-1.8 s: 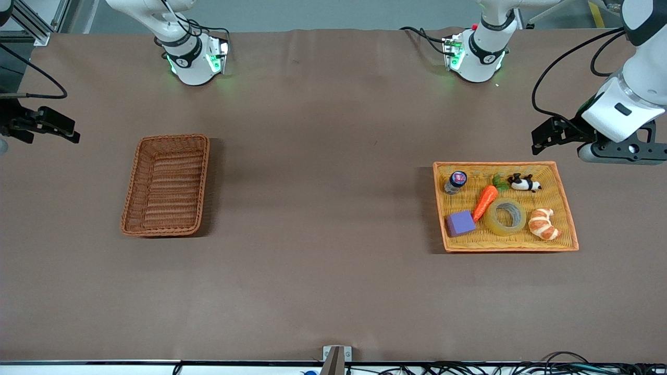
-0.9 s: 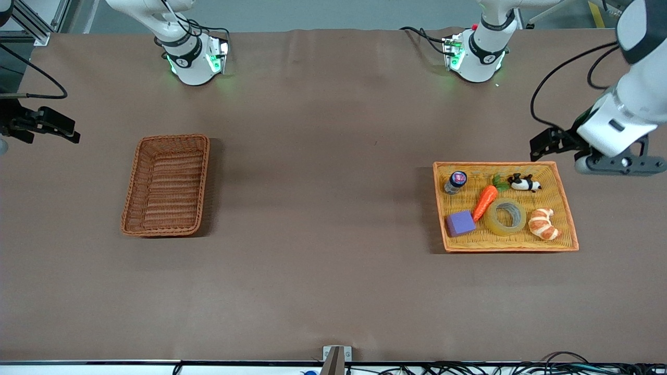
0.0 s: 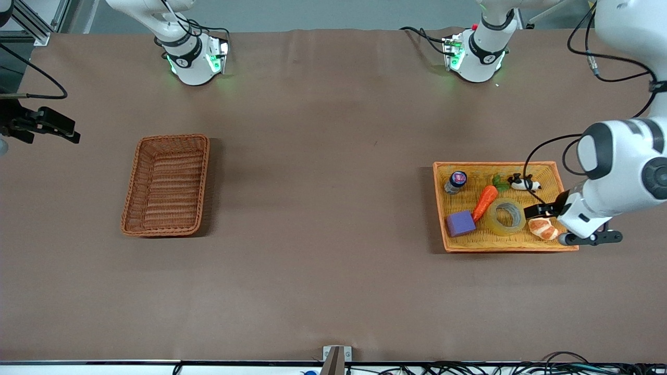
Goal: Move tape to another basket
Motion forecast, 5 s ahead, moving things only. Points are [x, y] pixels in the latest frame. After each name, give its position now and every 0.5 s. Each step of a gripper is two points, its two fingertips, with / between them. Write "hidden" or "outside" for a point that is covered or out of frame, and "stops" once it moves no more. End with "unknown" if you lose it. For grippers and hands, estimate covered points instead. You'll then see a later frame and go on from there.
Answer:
yellowish tape roll: [505, 217] [505, 217] [505, 216] [504, 215] [493, 201] [401, 185] [328, 181] [297, 191] [293, 197] stops
robot's left gripper: [527, 216]/[558, 214] [510, 218]/[535, 216] [507, 213]/[526, 211] [515, 214]/[522, 213] [504, 201]/[512, 201] [404, 180]/[411, 181] [328, 173]/[335, 173] [305, 194]/[311, 195] [300, 190]/[309, 191] [301, 189]/[321, 190] [365, 189]/[401, 187]
robot's right gripper: [34, 139]/[77, 139] [34, 139]/[77, 139] [34, 140]/[76, 140] [34, 140]/[76, 140] [34, 140]/[76, 140] [35, 140]/[78, 140] [35, 140]/[78, 140] [45, 149]/[87, 148] [98, 176]/[137, 172] [150, 185]/[186, 184] [222, 181]/[253, 180]

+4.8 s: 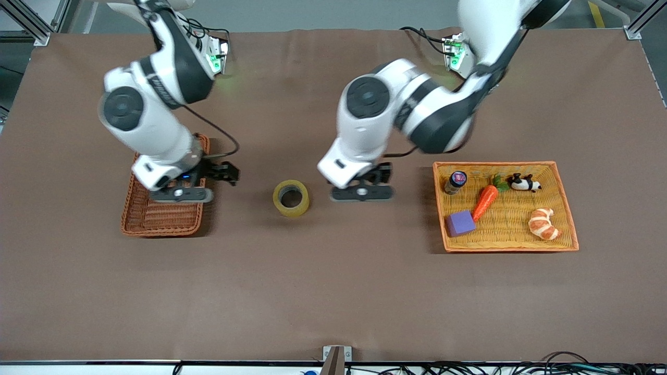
yellowish tape roll: [291, 198] [291, 198] [291, 198] [291, 198] [290, 198] [280, 203] [232, 208] [170, 198] [157, 184] [162, 183] [170, 183]
robot's left gripper: [341, 186]/[371, 185] [417, 189]/[457, 185] [482, 173]/[525, 173] [535, 161]/[578, 162] [540, 162]/[581, 162] [555, 154]/[598, 156] [548, 147]/[590, 150] stops
robot's right gripper: [199, 183]/[232, 182] [246, 184]/[275, 180] [261, 192]/[288, 189] [263, 199]/[289, 195] [267, 202]/[282, 199] [266, 204]/[272, 203] [215, 209]/[222, 210] [132, 194]/[140, 194] [136, 185]/[142, 184] [149, 182]/[155, 182] [146, 183]/[165, 180]

